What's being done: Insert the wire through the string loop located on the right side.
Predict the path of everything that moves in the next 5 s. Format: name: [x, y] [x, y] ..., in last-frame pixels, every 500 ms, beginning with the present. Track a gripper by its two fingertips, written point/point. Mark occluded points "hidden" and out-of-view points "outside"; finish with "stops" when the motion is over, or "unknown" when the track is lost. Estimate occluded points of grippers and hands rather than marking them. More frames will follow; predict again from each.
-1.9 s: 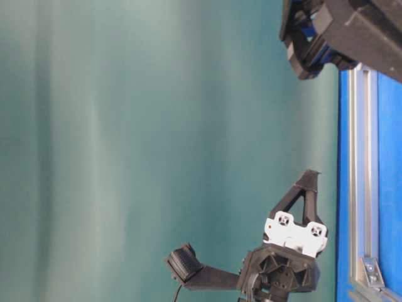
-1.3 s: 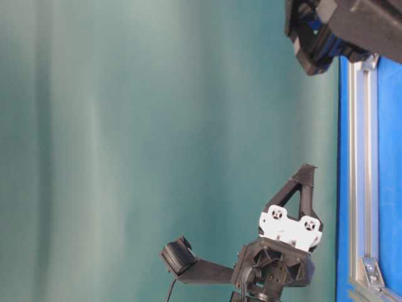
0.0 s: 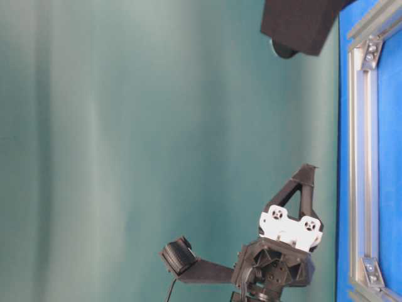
left gripper: [305, 164]/[315, 167] [305, 164]/[315, 167] [306, 164]/[316, 167] [306, 165]/[316, 167] [307, 165]/[317, 167] [307, 165]/[317, 167] [312, 167]/[322, 169] [314, 167]/[324, 170] stops
right gripper: outside outside [378, 92]/[387, 91] [341, 89]/[351, 87] [335, 89]/[344, 87] [335, 89]/[345, 87] outside outside outside outside outside

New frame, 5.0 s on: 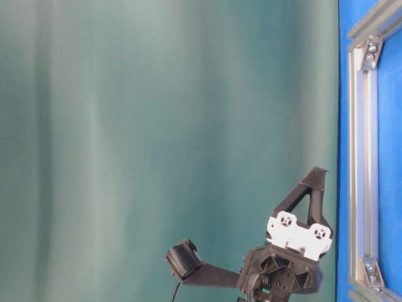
left gripper: [316, 167]/[326, 170] [316, 167]/[326, 170] [316, 167]/[326, 170] [316, 167]/[326, 170] [316, 167]/[326, 170] [316, 167]/[326, 170] [326, 167]/[337, 170] [353, 167]/[364, 171] outside outside outside

